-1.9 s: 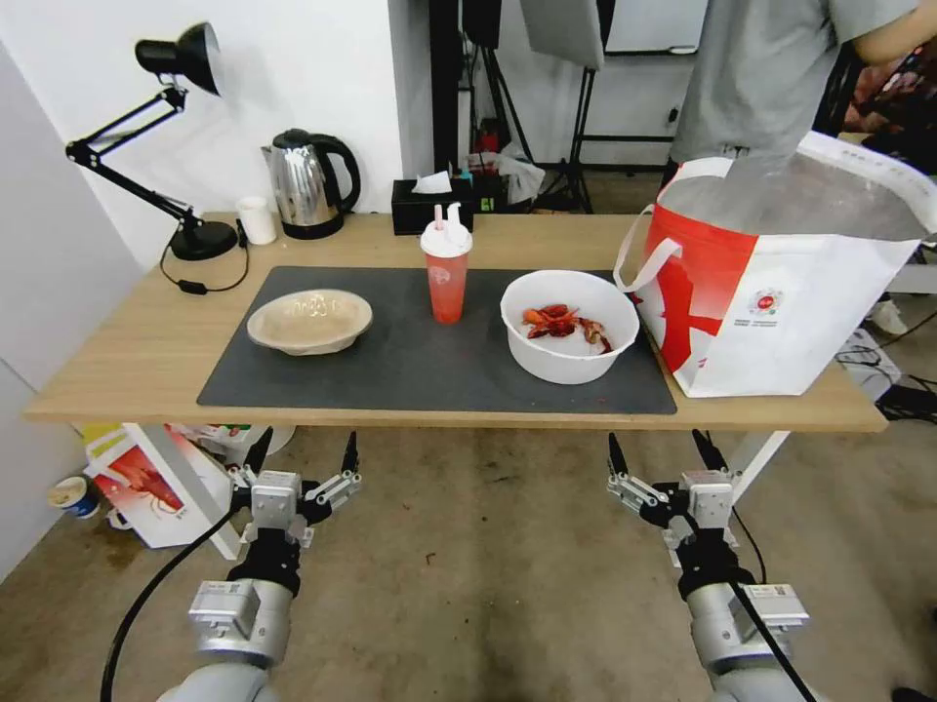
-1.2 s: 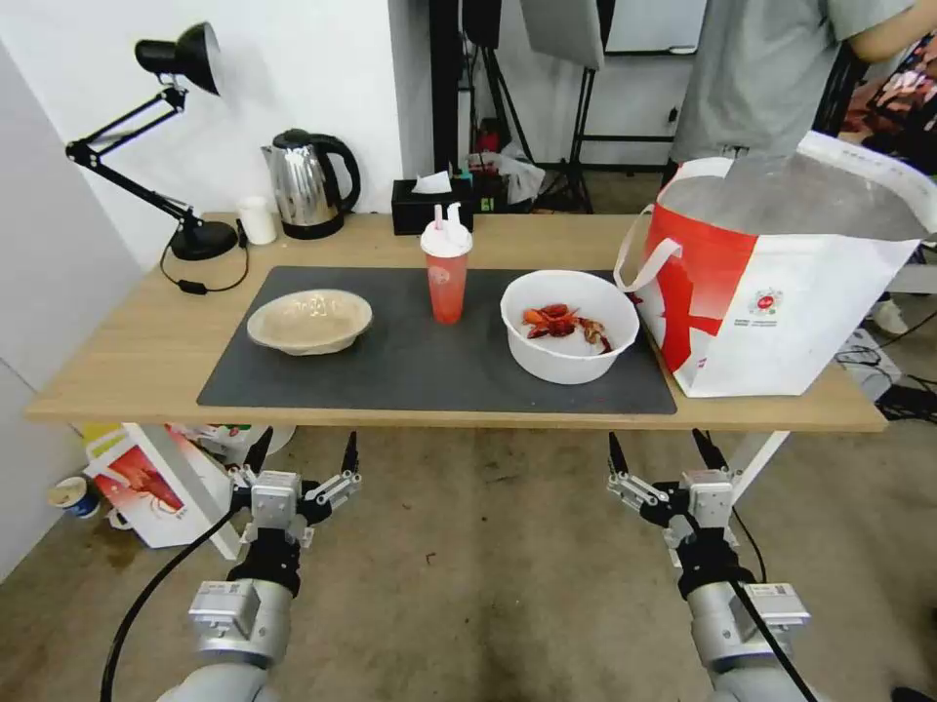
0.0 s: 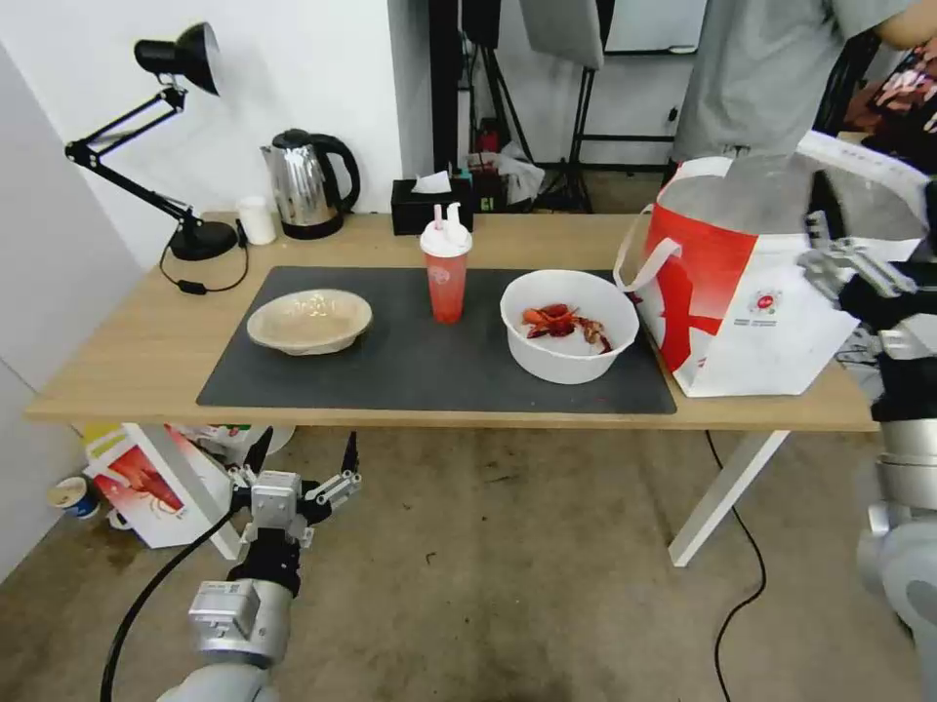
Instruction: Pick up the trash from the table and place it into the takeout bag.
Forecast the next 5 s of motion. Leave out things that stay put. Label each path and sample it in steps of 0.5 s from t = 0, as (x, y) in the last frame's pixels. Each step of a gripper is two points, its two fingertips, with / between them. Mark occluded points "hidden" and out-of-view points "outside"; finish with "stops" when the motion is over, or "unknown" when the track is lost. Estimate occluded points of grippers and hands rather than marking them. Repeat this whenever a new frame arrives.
right gripper: (820, 171)/(931, 181) (704, 197)/(790, 196) (617, 215)/(686, 201) (591, 212)/(657, 190) (577, 224)/(632, 187) (562, 237)/(607, 185) (555, 249)/(588, 185) (581, 328)/(592, 266) (601, 370)/(602, 311) (608, 388)/(598, 336) (586, 363)/(581, 310)

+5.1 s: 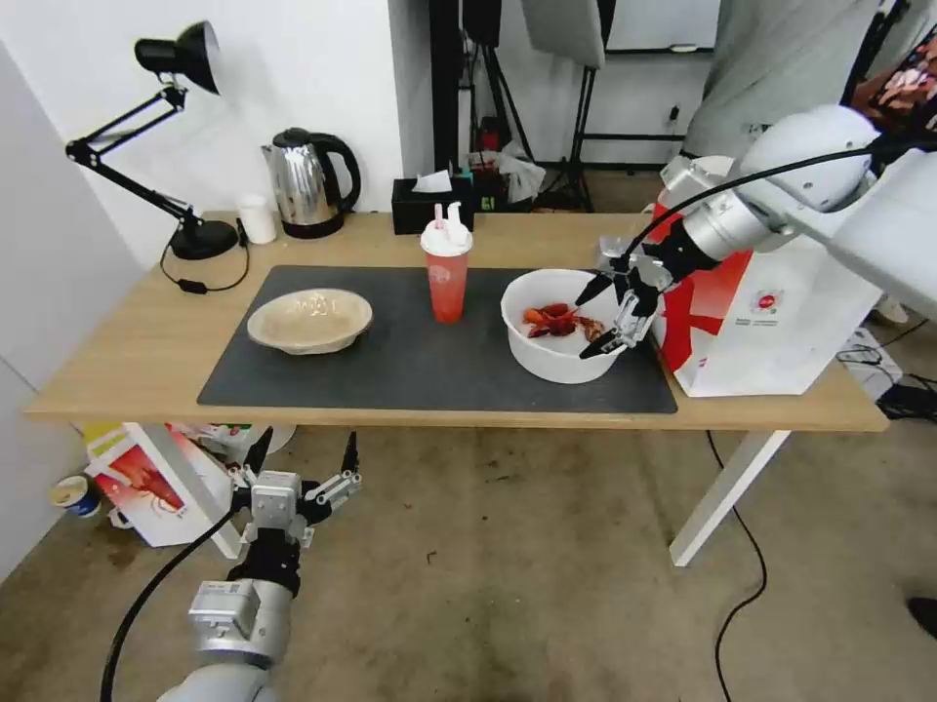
right gripper: (580, 357)/(577, 303) (574, 363)/(570, 310) (573, 370)/(568, 318) (575, 374)/(568, 328) (570, 379)/(564, 333) (565, 384)/(559, 340) (560, 383)/(556, 346) (558, 366)/(555, 351) (562, 358)/(562, 354) (562, 362)/(560, 356) (557, 373)/(553, 349)

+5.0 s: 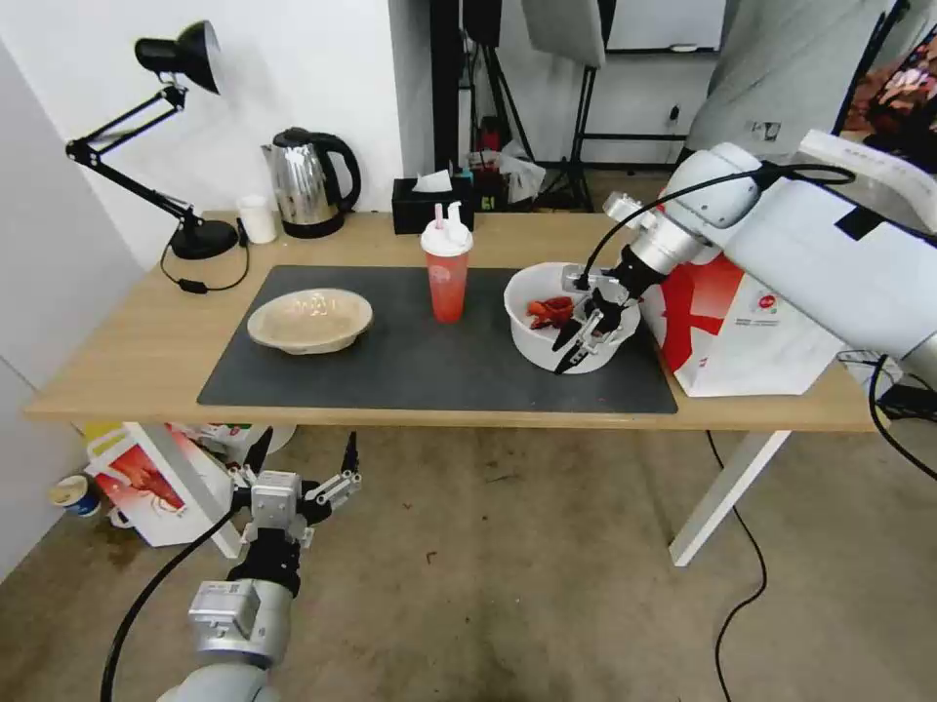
right gripper: (556, 373)/(553, 350) (559, 373)/(553, 337) (557, 344)/(551, 306) (559, 322)/(556, 284) (556, 335)/(553, 298) (555, 328)/(553, 294) (552, 337)/(552, 304) (553, 335)/(553, 301) (550, 352)/(550, 318) (545, 357)/(547, 322) (542, 358)/(544, 327)

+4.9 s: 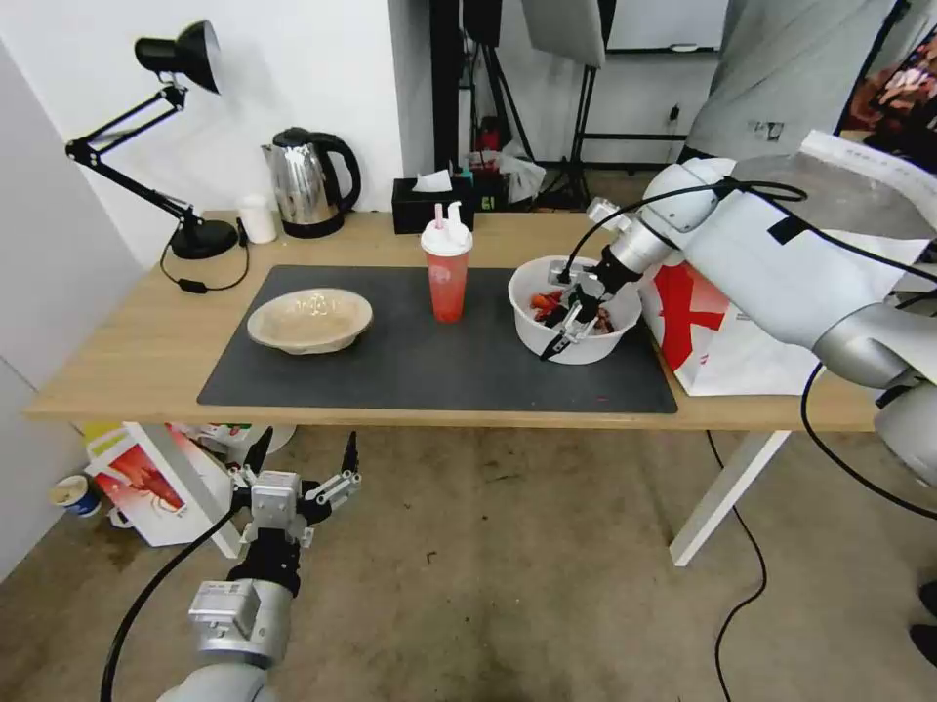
white plastic bowl with crayfish shells: (575, 310) (559, 311) (548, 311) (555, 311) (563, 305) (570, 279) (579, 243) (587, 206) (621, 161) (662, 120) (698, 102)
right gripper: (542, 360)/(545, 325) (542, 351)/(544, 334) (542, 343)/(543, 338) (551, 332)/(551, 328) (557, 313)/(558, 309) (564, 282)/(565, 278) (574, 244)/(575, 240) (584, 206)/(586, 202) (620, 161)/(622, 157) (663, 117)/(665, 114) (698, 102)/(700, 98)

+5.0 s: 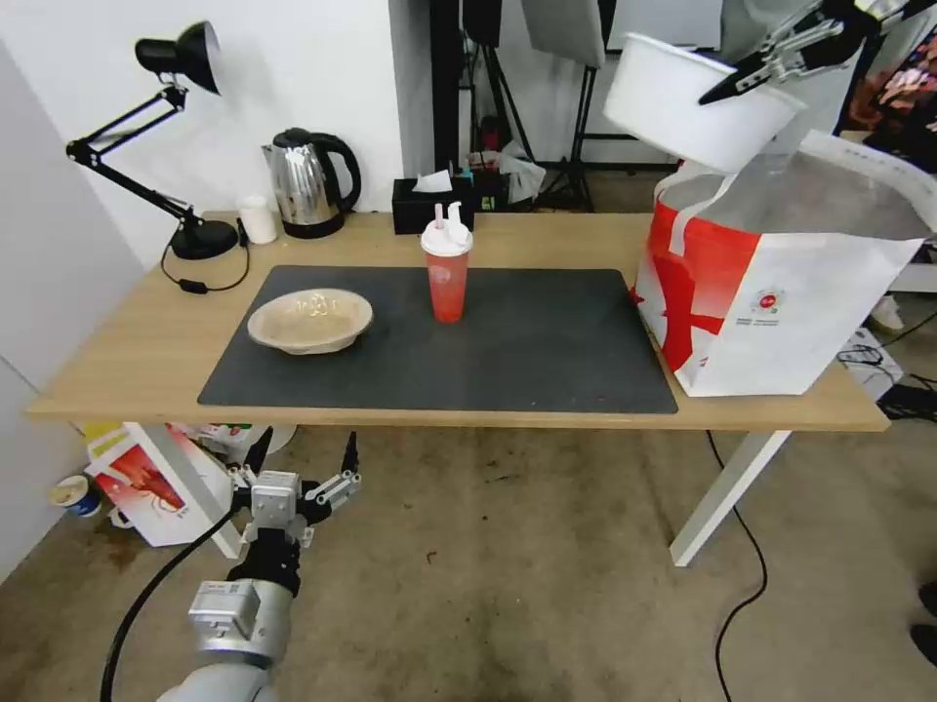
white plastic bowl with crayfish shells: (698, 102) (754, 126) (791, 155) (776, 184) (726, 252) stops
right gripper: (698, 102)/(700, 98) (750, 127)/(751, 124) (784, 157)/(785, 154) (780, 173)/(782, 166) (780, 173)/(784, 146) (785, 168)/(794, 116) (694, 48)/(688, 40) (674, 0)/(747, 0) (691, 86)/(791, 79) (708, 176)/(827, 169) (687, 273)/(807, 273)

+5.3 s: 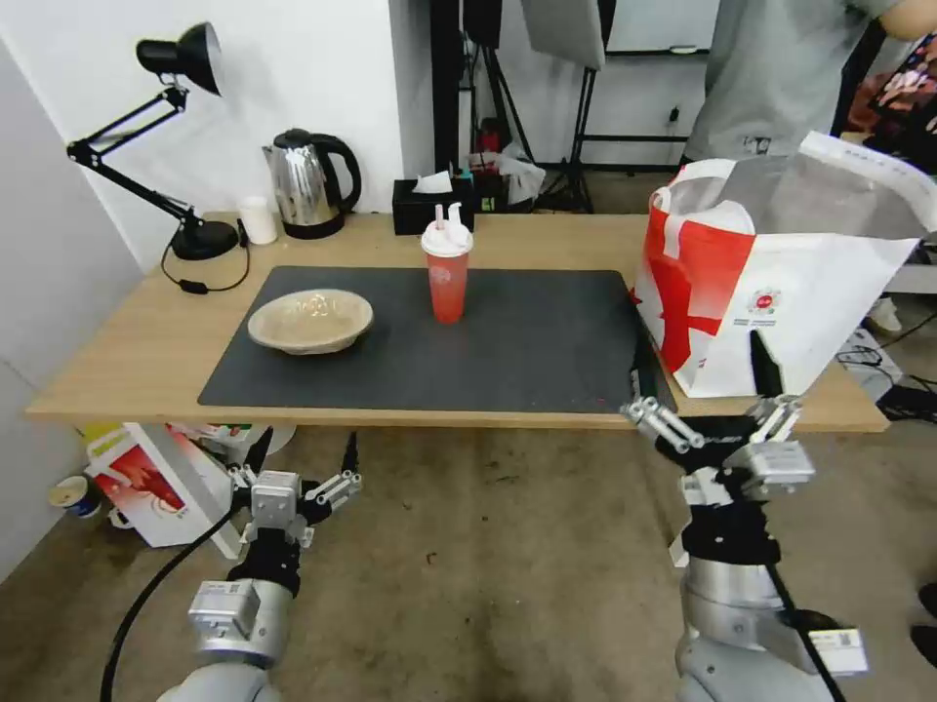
right gripper: (641, 331)/(754, 331) (608, 367)/(716, 360) (605, 391)/(715, 383) (614, 402)/(725, 399) (613, 414)/(724, 412) (597, 397)/(705, 391) (550, 344)/(638, 325) (521, 308)/(589, 287) (505, 292)/(566, 275) (491, 287)/(549, 275) (471, 284)/(527, 270)

